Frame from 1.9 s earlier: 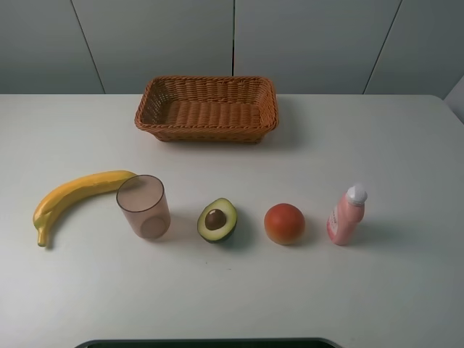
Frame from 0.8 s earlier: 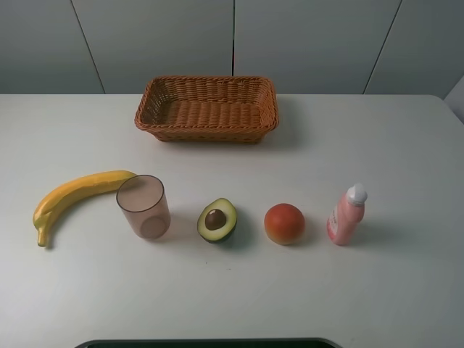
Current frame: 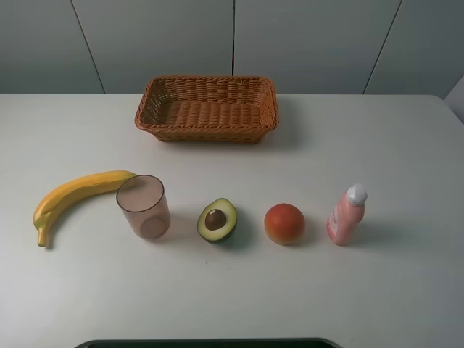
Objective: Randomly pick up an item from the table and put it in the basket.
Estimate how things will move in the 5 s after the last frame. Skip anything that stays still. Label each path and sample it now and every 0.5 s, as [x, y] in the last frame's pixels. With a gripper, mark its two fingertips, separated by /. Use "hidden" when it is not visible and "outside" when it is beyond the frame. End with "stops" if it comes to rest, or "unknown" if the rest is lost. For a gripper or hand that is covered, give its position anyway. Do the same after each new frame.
halved avocado: [217, 220] [217, 220] [217, 220] [217, 220] [217, 220] [217, 220] [217, 220] [217, 220] [211, 223] [213, 217] [216, 111]
black robot gripper: outside outside outside [262, 112]/[323, 98] [223, 164]/[282, 157] [203, 207]/[263, 203] [188, 226]/[247, 222] [184, 233]/[242, 231] [197, 233]/[231, 231] [200, 227]/[231, 223] [204, 122]/[236, 115]

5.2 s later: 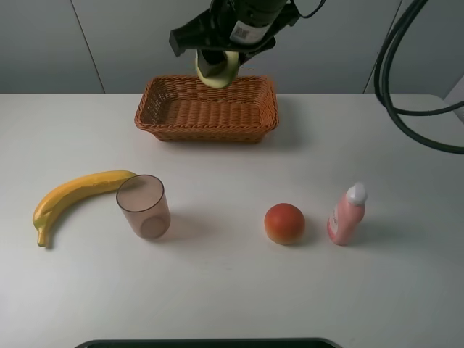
halved avocado: [218, 65] [224, 74] [224, 85] [243, 108] [229, 114] stops
black robot gripper: [206, 76]/[237, 68] [218, 88]/[240, 81] [220, 100]/[241, 92] [211, 105]/[259, 89] [222, 80]/[273, 60] outside outside outside outside outside outside

